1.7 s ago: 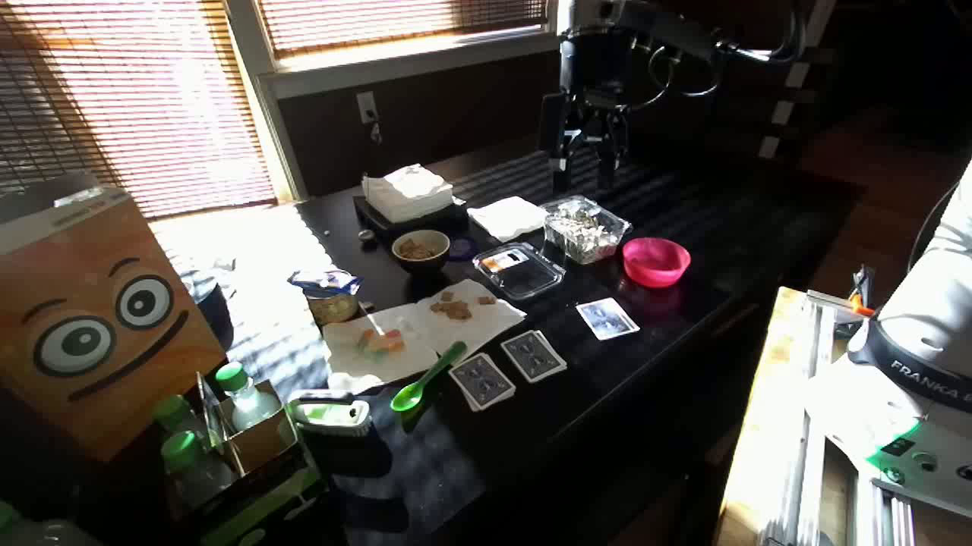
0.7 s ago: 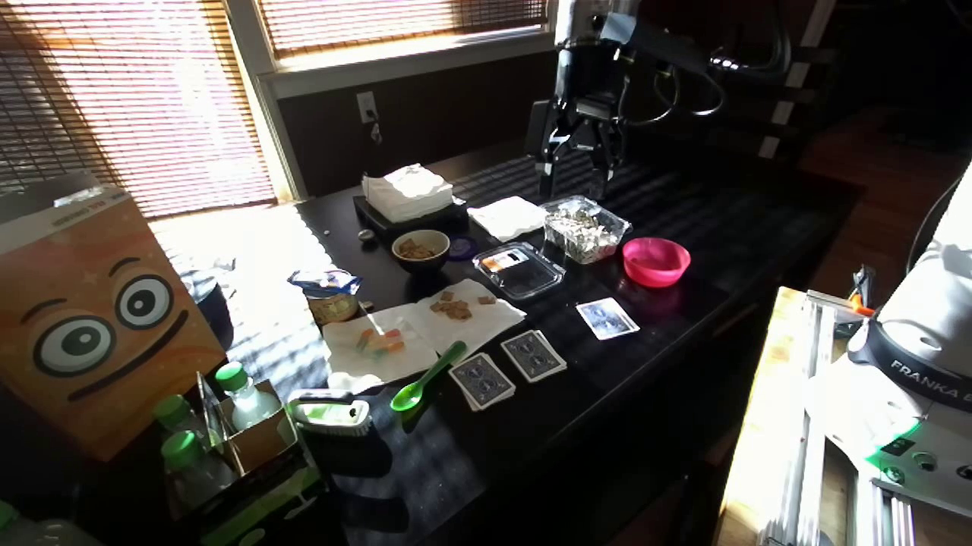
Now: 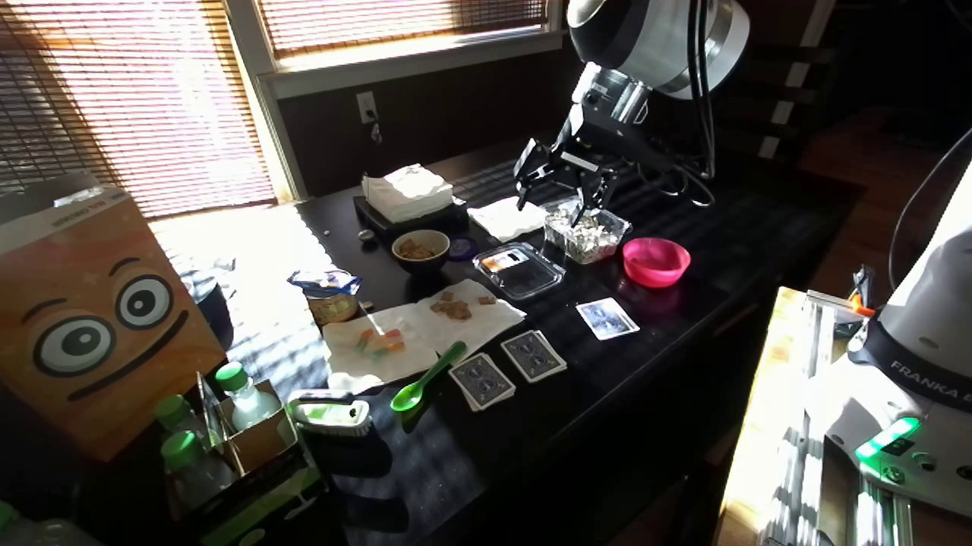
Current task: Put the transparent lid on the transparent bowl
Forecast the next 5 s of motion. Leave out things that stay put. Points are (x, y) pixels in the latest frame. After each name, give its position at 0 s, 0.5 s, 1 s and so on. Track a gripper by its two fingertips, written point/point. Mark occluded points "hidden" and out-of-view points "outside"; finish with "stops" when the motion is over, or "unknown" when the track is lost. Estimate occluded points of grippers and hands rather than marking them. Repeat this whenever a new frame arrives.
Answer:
gripper: (568, 224)/(520, 209) (575, 226)/(529, 212) (582, 229)/(536, 217) (593, 247)/(548, 242) (583, 250)/(540, 247) (581, 261)/(538, 260) (570, 265)/(528, 264) (570, 268)/(529, 267) (570, 271)/(529, 270) (564, 274)/(532, 272) (552, 274)/(542, 273)

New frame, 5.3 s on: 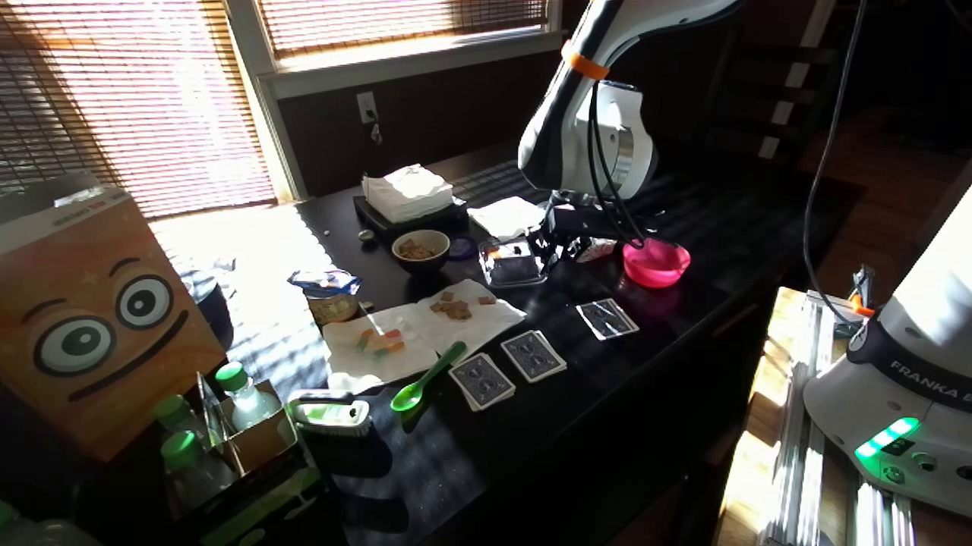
transparent plastic lid: (512, 264) (505, 257) (504, 250) (510, 244) (519, 232) (531, 216) (555, 202) (572, 198) (583, 200) stops
gripper: (545, 271)/(541, 271) (538, 259)/(538, 259) (536, 240)/(535, 240) (537, 231)/(537, 231) (542, 222)/(542, 222) (556, 210)/(556, 210) (588, 193)/(588, 193) (607, 192)/(606, 192) (620, 194)/(620, 193) stops

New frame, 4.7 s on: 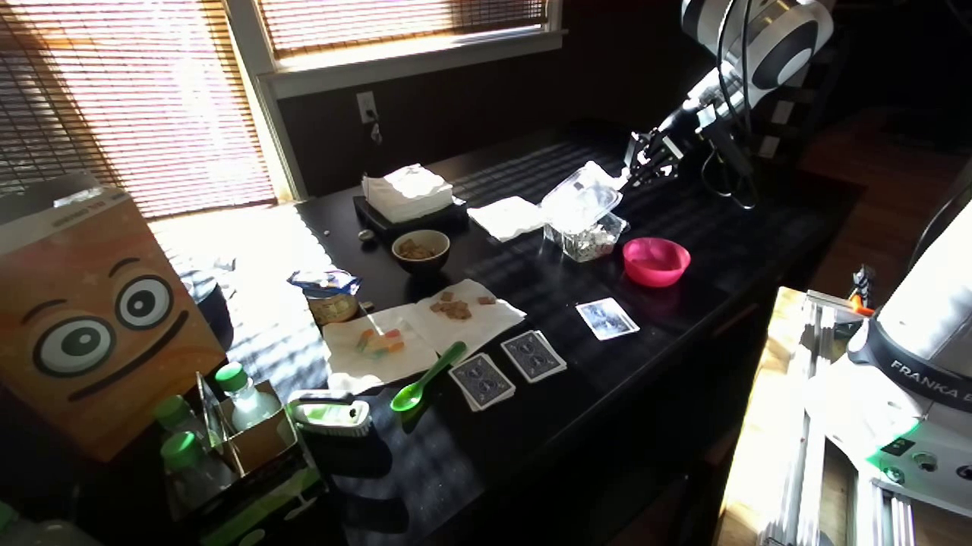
transparent plastic lid: (583, 199) (579, 197) (580, 196) (582, 194) (582, 197) (579, 200) (582, 204) (585, 208) (584, 213) stops
gripper: (619, 191)/(618, 191) (617, 191)/(616, 190) (623, 192)/(623, 191) (622, 188)/(622, 187) (621, 191)/(620, 191) (619, 194)/(618, 193) (623, 199)/(623, 199) (625, 203)/(624, 203) (622, 205)/(622, 205) (625, 207)/(616, 204) (637, 205)/(612, 200)

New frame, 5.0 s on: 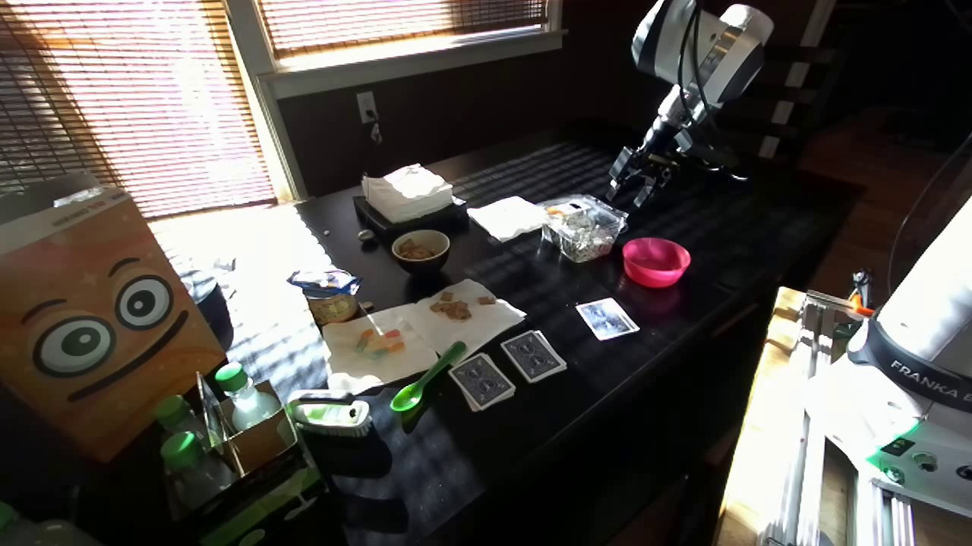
gripper: (637, 205)/(612, 200) (632, 202)/(616, 202) (629, 202)/(628, 202) (630, 201)/(629, 201) (624, 202)/(624, 202) (617, 208)/(617, 208) (619, 213)/(619, 213) stops

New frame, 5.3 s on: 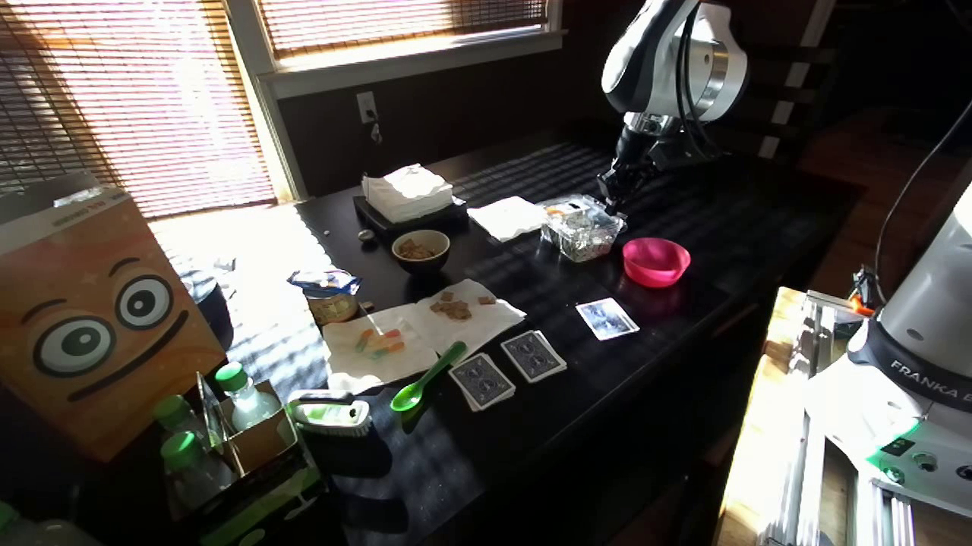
gripper: (609, 213)/(609, 213) (600, 225)/(599, 225) (581, 227)/(580, 227) (578, 222)/(578, 222) (580, 231)/(580, 231) (578, 231)/(578, 231) (581, 222)/(580, 222) (593, 211)/(593, 211) (606, 217)/(606, 217) (606, 216)/(606, 216) (604, 207)/(604, 207)

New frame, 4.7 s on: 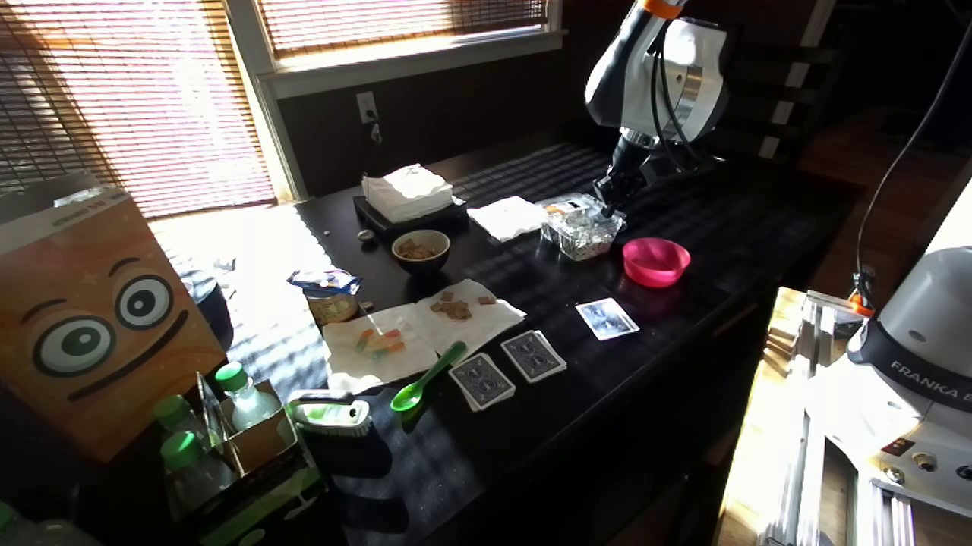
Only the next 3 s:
gripper: (606, 214)/(605, 214) (606, 203)/(600, 204) (621, 200)/(596, 206) (628, 186)/(592, 193) (629, 174)/(592, 180) (634, 161)/(595, 166) (635, 150)/(596, 155)

